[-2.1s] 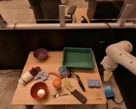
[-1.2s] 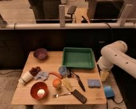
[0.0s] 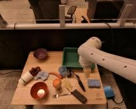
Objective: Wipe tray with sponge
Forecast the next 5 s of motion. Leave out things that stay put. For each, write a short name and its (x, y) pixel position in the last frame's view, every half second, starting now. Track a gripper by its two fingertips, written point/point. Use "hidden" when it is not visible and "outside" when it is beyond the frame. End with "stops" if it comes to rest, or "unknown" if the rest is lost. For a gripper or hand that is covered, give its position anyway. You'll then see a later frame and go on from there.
robot's right gripper: (87, 76)/(80, 61) (82, 74)/(75, 60) (77, 72)/(70, 59) (74, 71)/(66, 58) (70, 70)/(63, 57) (67, 69)/(59, 56) (67, 69)/(59, 56) (71, 70)/(64, 56) (75, 69)/(68, 56) (78, 69)/(72, 57) (81, 71)/(76, 59)

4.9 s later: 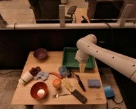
robot's right gripper: (81, 71)/(75, 58) (84, 73)/(79, 60) (87, 76)/(82, 63) (89, 79)/(83, 66) (91, 83)/(86, 69) (93, 86)/(88, 72) (94, 87)/(90, 73) (95, 89)/(91, 75) (96, 91)/(92, 77) (95, 90)/(92, 80) (94, 86)/(94, 84)

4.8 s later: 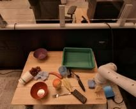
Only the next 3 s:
blue sponge: (94, 84) (94, 84) (94, 83) (93, 81) (93, 78) (92, 75) (91, 72)
robot's right gripper: (95, 88)/(93, 82) (94, 85)/(94, 84) (94, 83)/(94, 82) (95, 81)/(94, 80) (94, 81)/(93, 79) (93, 78)/(92, 75) (91, 73)/(90, 71)

